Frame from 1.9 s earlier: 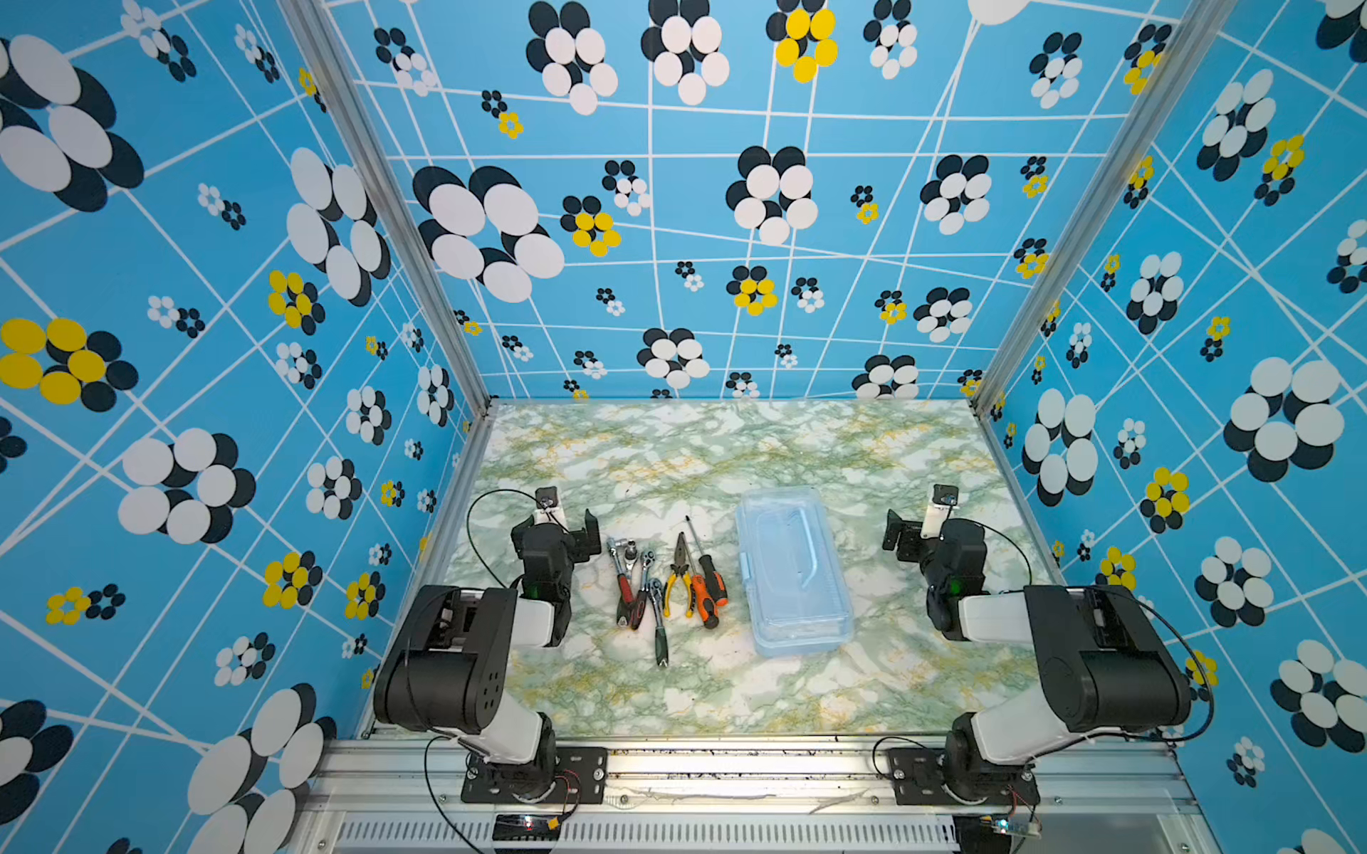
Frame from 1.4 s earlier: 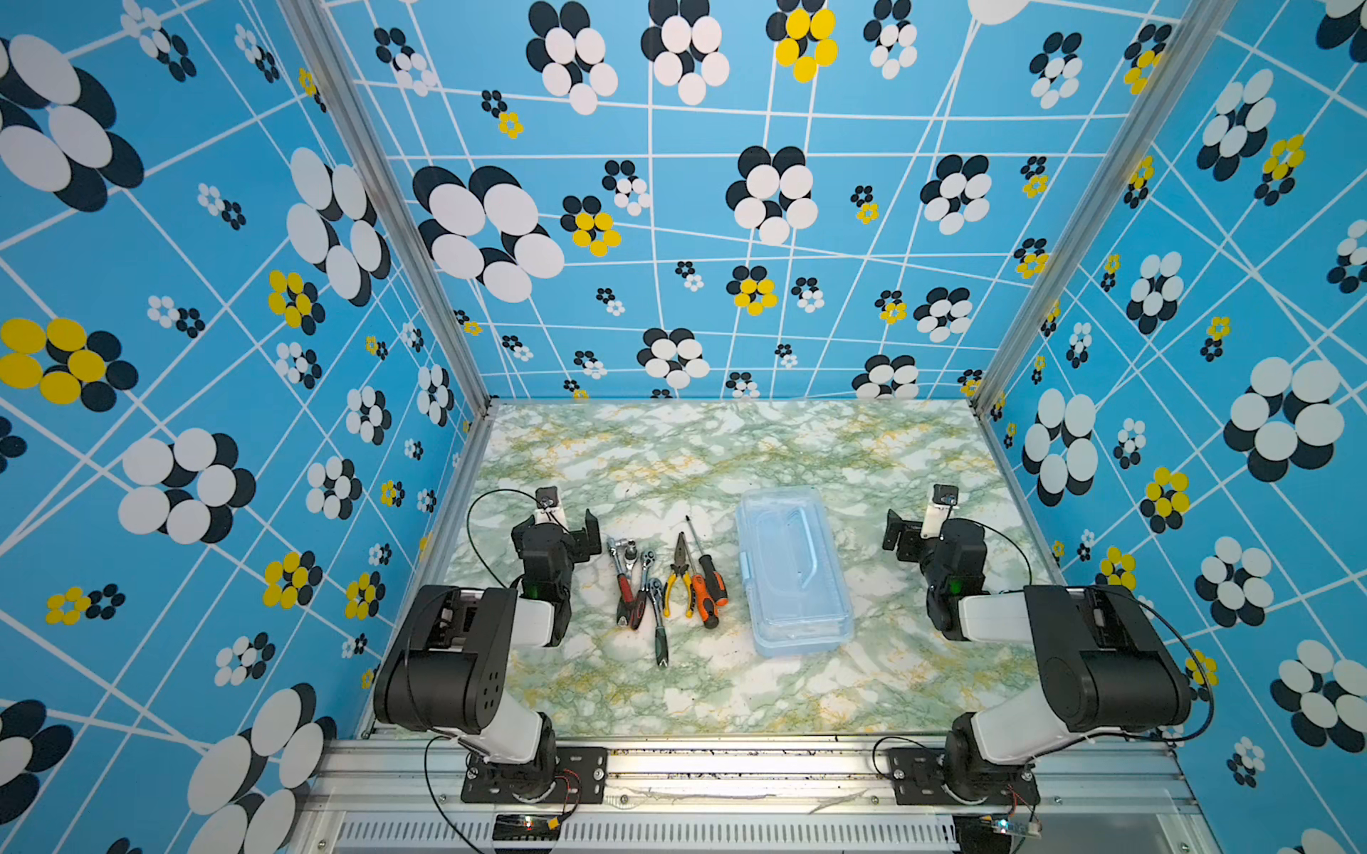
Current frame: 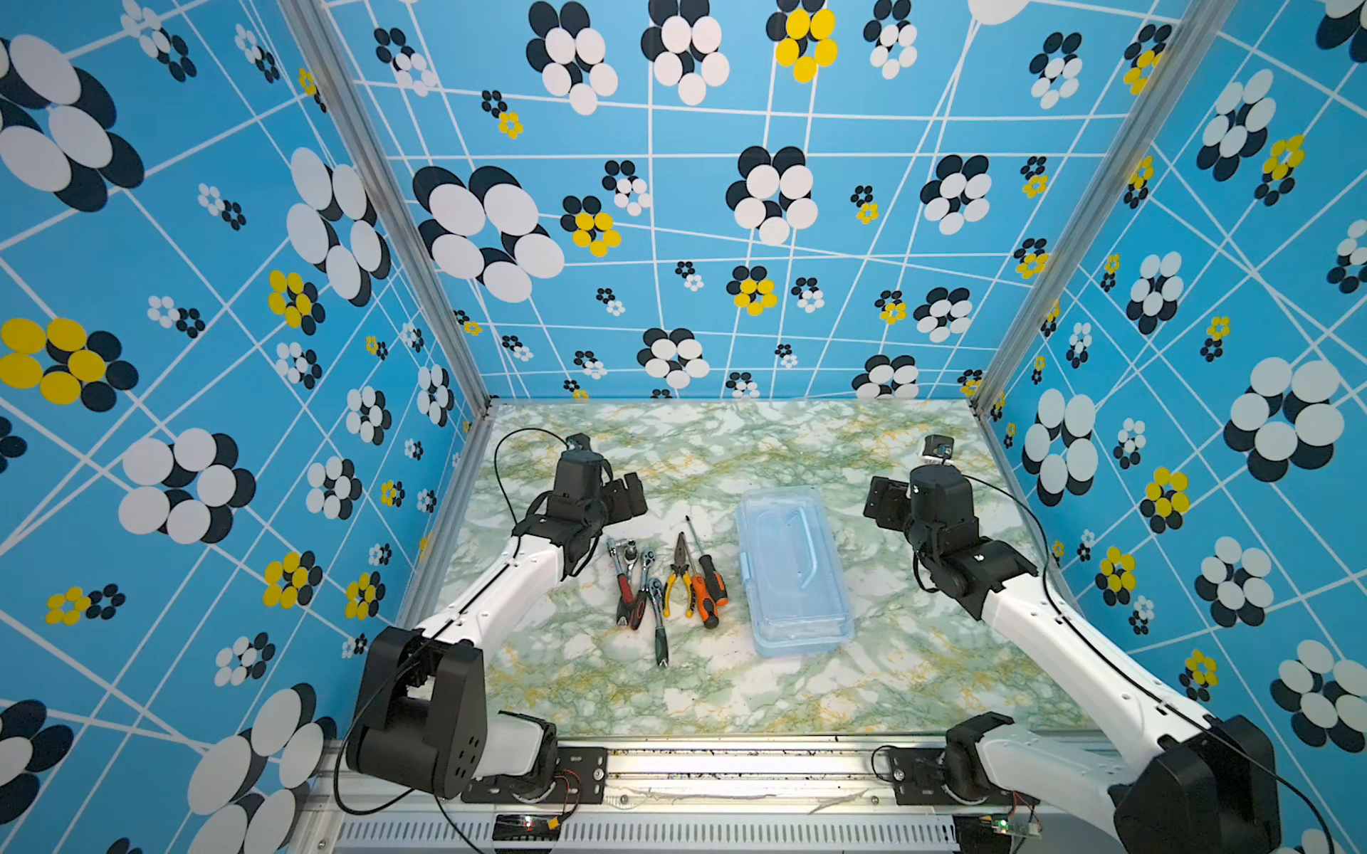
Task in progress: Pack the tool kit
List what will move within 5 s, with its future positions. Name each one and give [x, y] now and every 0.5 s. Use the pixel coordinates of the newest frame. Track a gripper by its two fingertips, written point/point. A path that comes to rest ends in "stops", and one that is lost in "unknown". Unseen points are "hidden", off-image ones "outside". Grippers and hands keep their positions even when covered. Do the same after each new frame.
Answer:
blue toolbox with clear lid: [792, 570] [792, 570] [792, 570] [792, 570] [790, 570] [795, 557] [814, 540] [820, 534] stops
robot's left gripper: [593, 498]/[639, 485] [645, 510]/[687, 501] [665, 526]/[707, 518] [671, 530]/[712, 522] [675, 531]/[717, 524] [687, 528]/[726, 521] [715, 536]/[747, 526] [740, 520]/[772, 512] [757, 513]/[788, 506] [779, 503]/[807, 497] [800, 502]/[829, 497]
robot's right gripper: [874, 480]/[926, 490] [825, 472]/[863, 475] [797, 508]/[821, 509] [793, 533]/[810, 534] [793, 540]/[797, 540] [803, 524]/[806, 525] [836, 506]/[838, 508] [843, 501]/[845, 503] [862, 512]/[865, 513] [853, 520]/[856, 521] [849, 518]/[851, 519]

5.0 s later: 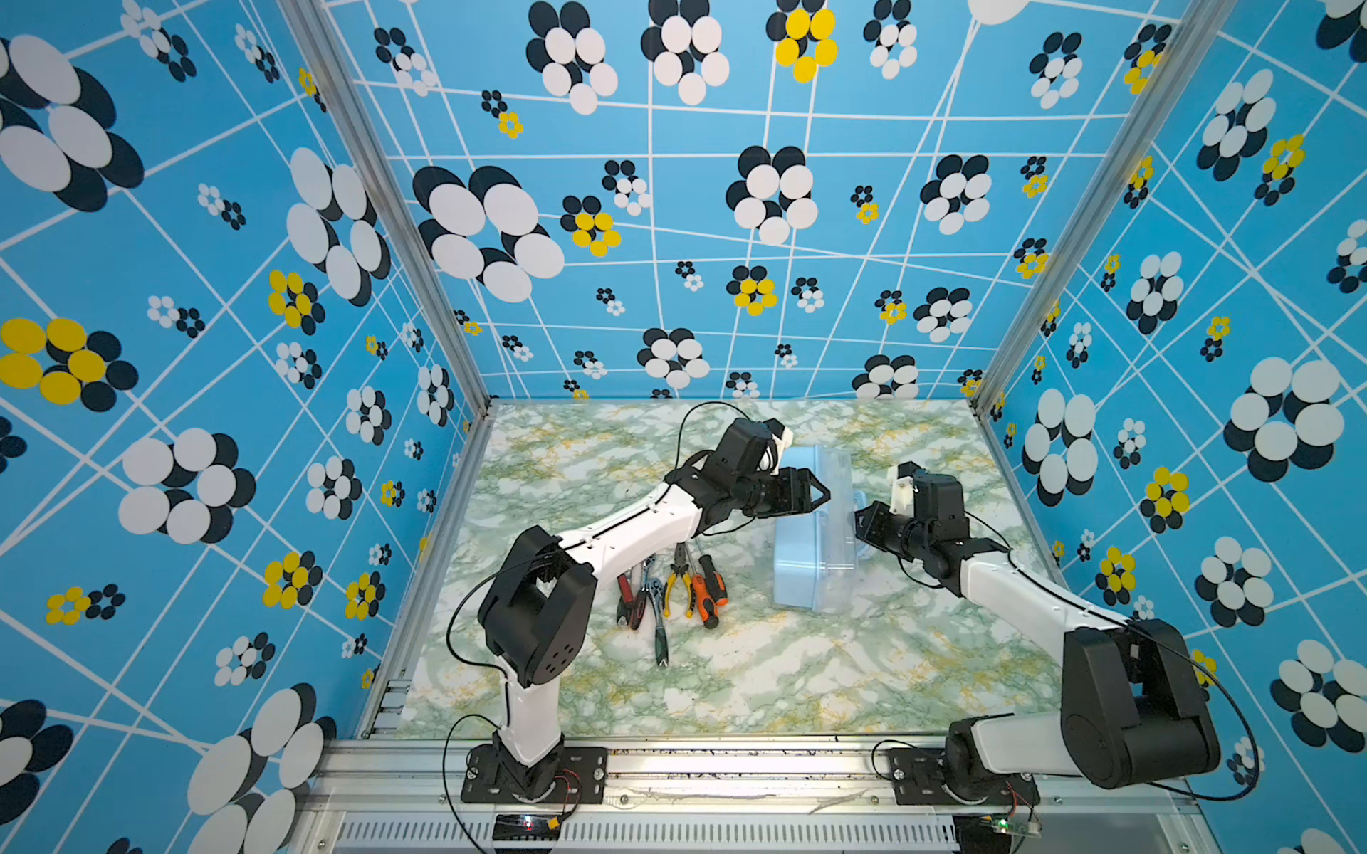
robot's left gripper: [800, 502]/[829, 497] [806, 497]/[820, 490] [763, 502]/[787, 492] [733, 519]/[759, 508] [727, 525]/[754, 515] [733, 527]/[760, 519] [732, 524]/[759, 516] [726, 526]/[753, 519] [730, 527]/[754, 521] [750, 511]/[753, 510] [740, 515]/[743, 514]
robot's right gripper: [849, 518]/[851, 519] [837, 510]/[840, 512] [843, 509]/[846, 510] [839, 493]/[842, 493] [829, 496]/[832, 497] [832, 484]/[834, 486] [830, 485]/[832, 486] [830, 485]/[831, 487] [830, 485]/[831, 487] [848, 481]/[851, 482] [926, 498]/[961, 511]

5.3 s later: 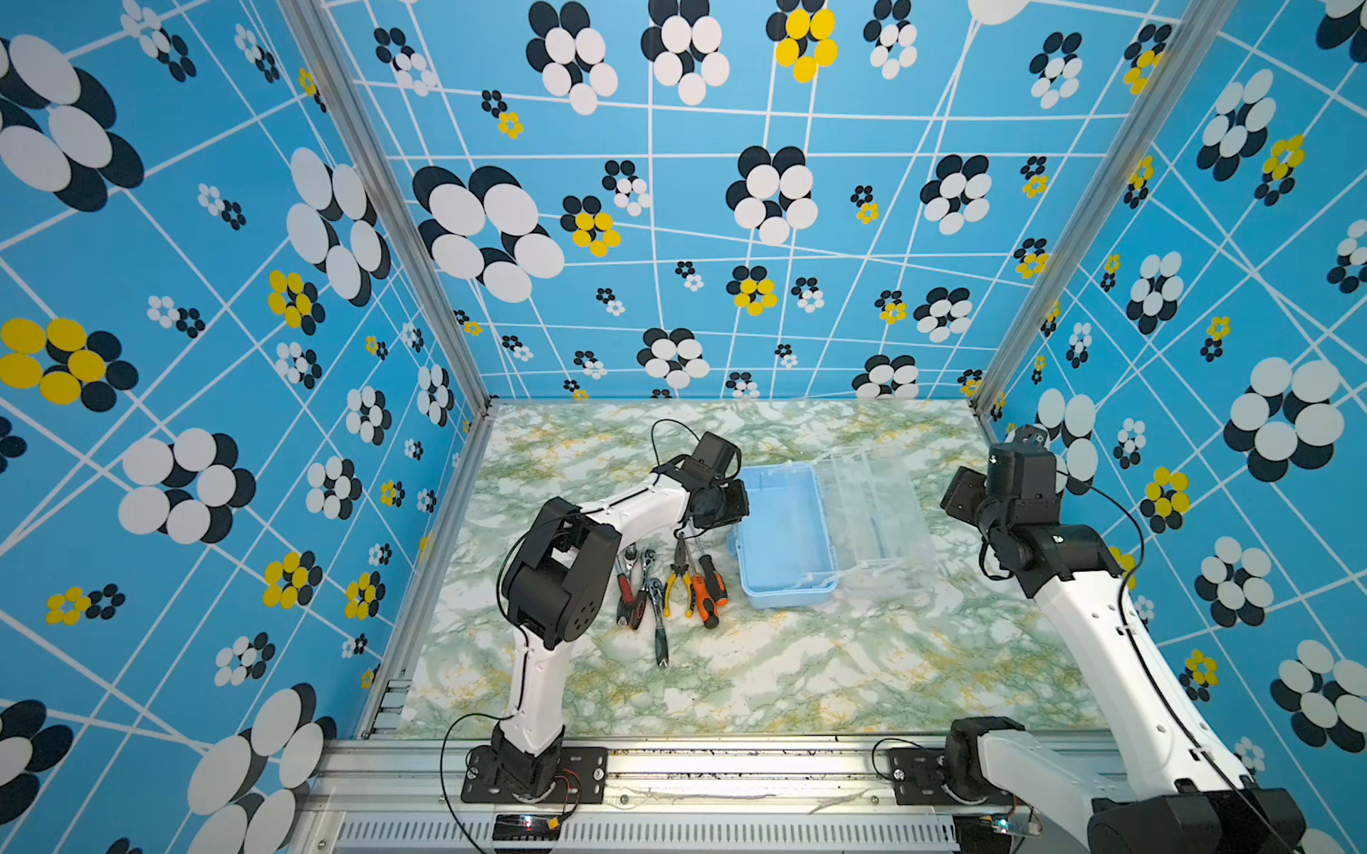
red-handled ratchet wrench: [622, 574] [622, 574] [622, 574] [622, 574] [622, 573] [623, 571] [706, 532] [759, 525] [766, 536] stops
robot's left gripper: [737, 514]/[741, 513] [723, 516]/[737, 512] [669, 474]/[693, 469] [609, 552]/[622, 548] [611, 571]/[622, 567] [620, 562]/[624, 560] [696, 497]/[700, 496] [757, 525]/[761, 524] [763, 525]/[767, 525] [761, 530]/[771, 528] [748, 513]/[768, 510]
robot's right gripper: [958, 481]/[1000, 498] [910, 490]/[944, 500] [818, 507]/[851, 506] [789, 527]/[816, 524] [794, 530]/[820, 527] [794, 530]/[818, 527] [813, 527]/[836, 527] [843, 534]/[865, 537] [847, 548]/[870, 551] [853, 552]/[877, 556] [841, 545]/[869, 547]

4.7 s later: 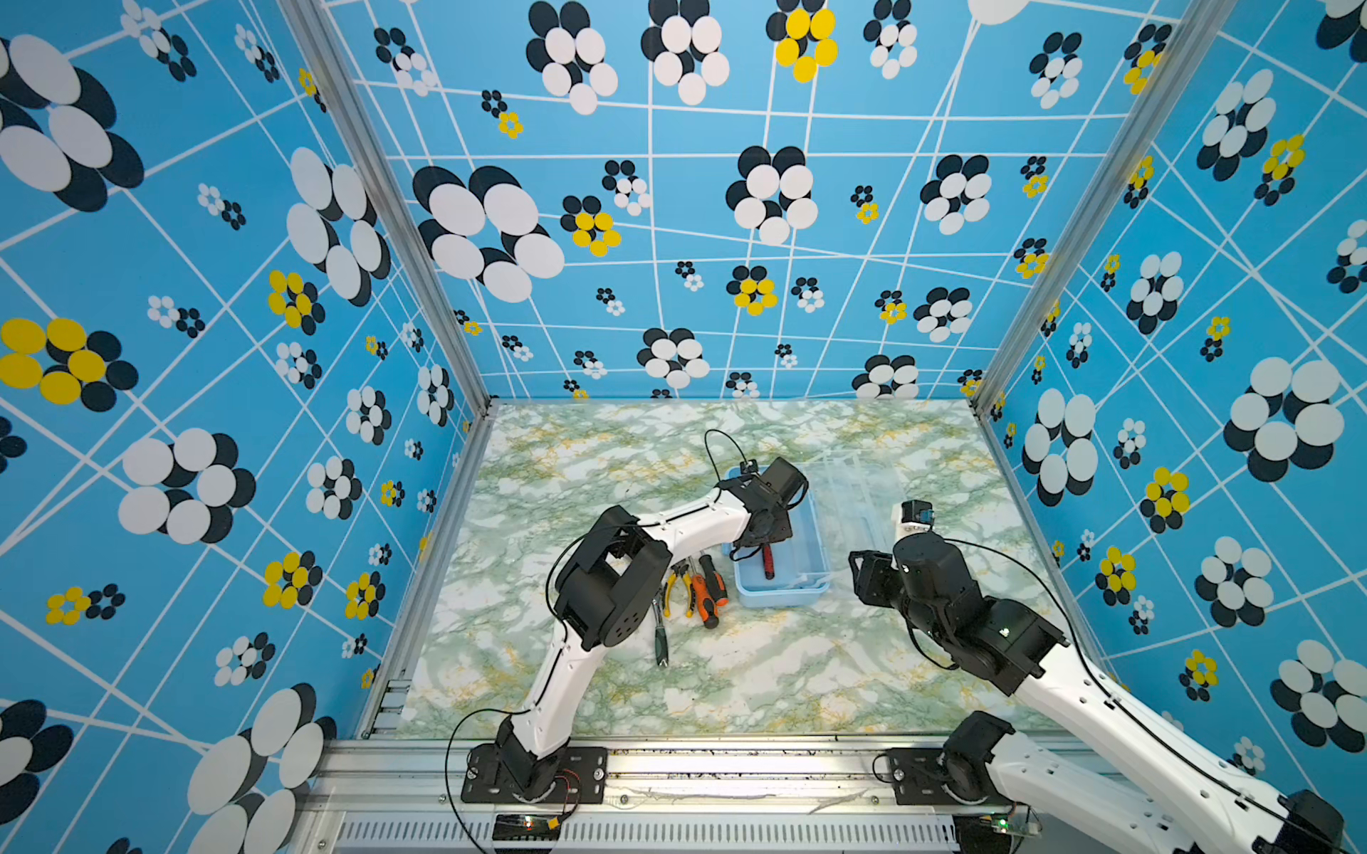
green-handled ratchet wrench: hidden [626, 587] [626, 587] [626, 587] [626, 587] [625, 583] [624, 579] [698, 541] [749, 526] [757, 532] [752, 537]
robot's left gripper: [759, 531]/[773, 528] [712, 502]/[734, 498] [624, 536]/[649, 530] [613, 566]/[631, 562] [619, 573]/[634, 569] [625, 564]/[633, 562] [619, 564]/[623, 563] [677, 517]/[681, 516] [754, 511]/[758, 511] stops
robot's right gripper: [852, 556]/[879, 560] [826, 550]/[854, 550] [788, 563]/[815, 558] [774, 563]/[800, 558] [771, 560]/[797, 556] [770, 562]/[796, 557] [767, 561]/[792, 556] [779, 546]/[804, 544] [800, 536]/[825, 536] stops

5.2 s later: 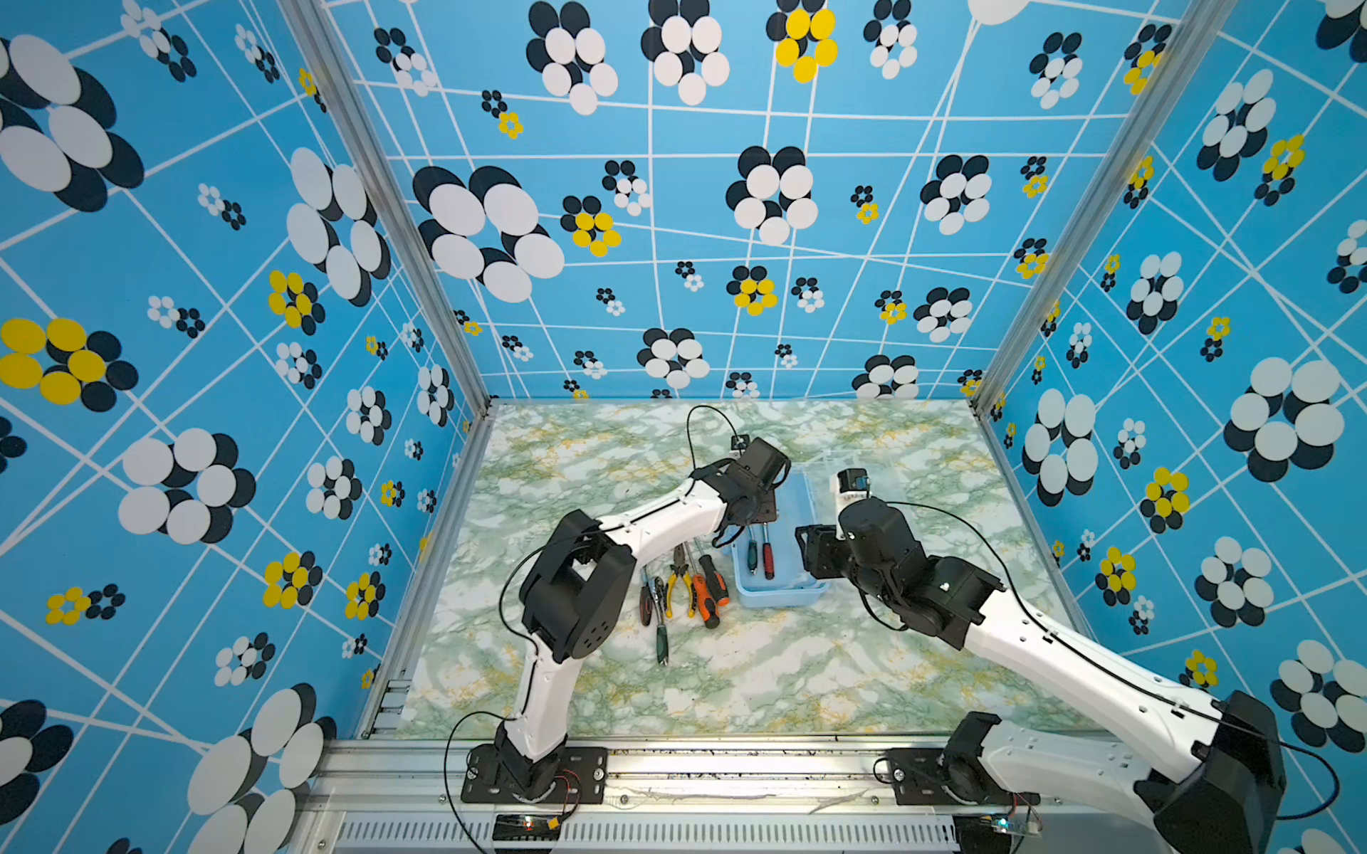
black and dark red ratchet wrench: [645, 589] [645, 589] [645, 589] [646, 586] [647, 579] [651, 570] [720, 526] [758, 528] stops
robot's left gripper: [745, 505]/[760, 504] [665, 535]/[686, 534] [632, 562]/[648, 558] [640, 570]/[649, 568] [646, 563]/[650, 562] [636, 556]/[640, 555] [736, 497]/[739, 496] [757, 518]/[760, 517] [761, 515]/[763, 514] [754, 519]/[766, 514] [722, 500]/[745, 497]
robot's right gripper: [797, 532]/[827, 530] [752, 561]/[782, 554] [740, 564]/[769, 558] [737, 565]/[765, 558] [733, 560]/[762, 554] [733, 549]/[761, 544] [771, 526]/[799, 526] [797, 537]/[825, 537] [798, 539]/[827, 539] [797, 540]/[827, 541] [774, 547]/[805, 543]

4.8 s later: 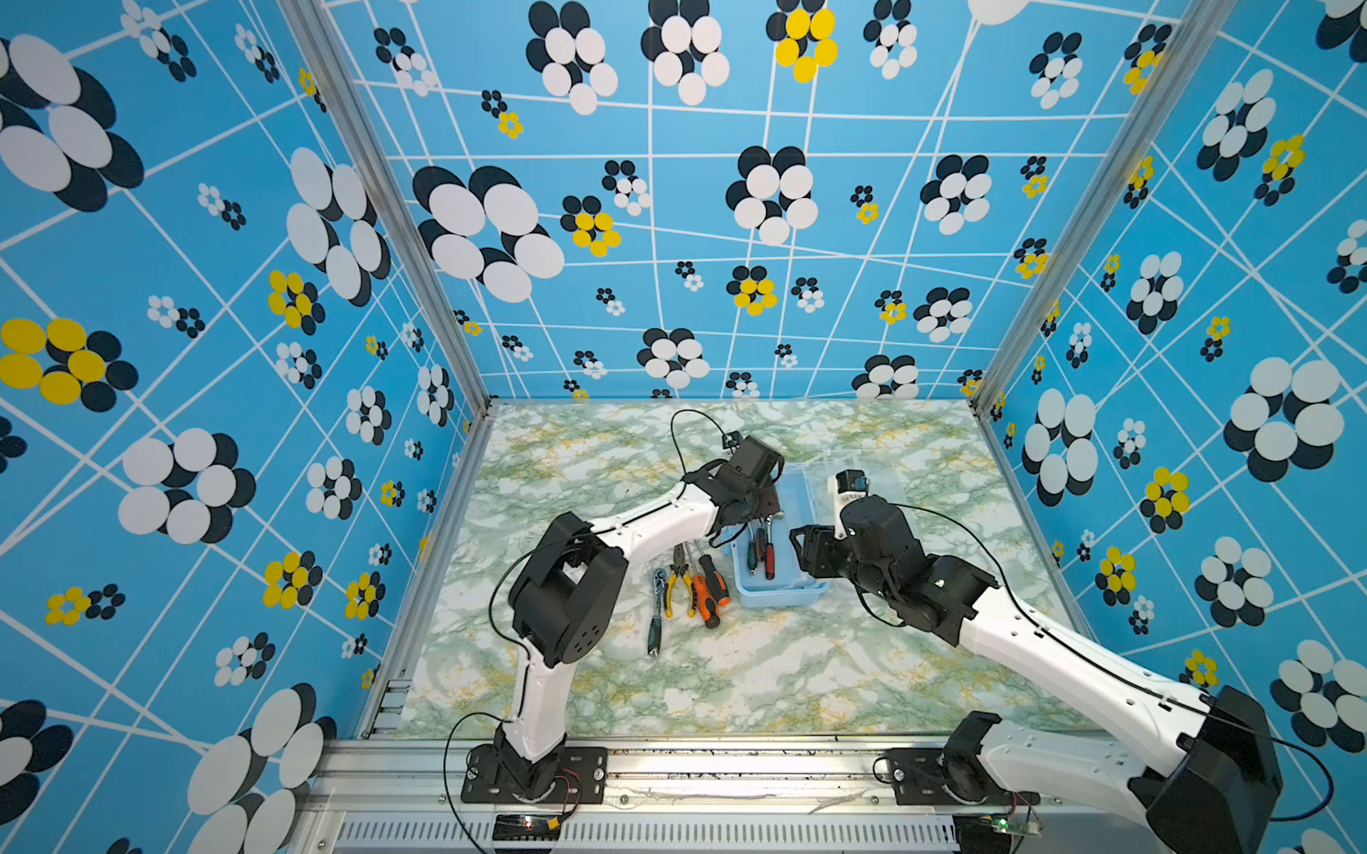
slim tool with dark green handle: [656, 615] [656, 611] [657, 608] [658, 604] [661, 594] [686, 546] [752, 532] stops
robot's left gripper: [750, 501]/[768, 497] [669, 555]/[693, 554] [647, 594]/[661, 592] [658, 589]/[663, 588] [652, 590]/[657, 589] [688, 529]/[692, 528] [756, 504]/[760, 503] [760, 518]/[764, 517] [758, 520]/[771, 516] [741, 503]/[763, 497] [674, 532]/[701, 529]
robot's right gripper: [792, 534]/[822, 534] [753, 564]/[786, 557] [747, 566]/[773, 561] [747, 566]/[774, 561] [745, 561]/[772, 557] [759, 537]/[785, 535] [784, 529]/[811, 529] [796, 537]/[823, 537] [793, 540]/[823, 540] [783, 536]/[813, 534] [740, 560]/[773, 550]

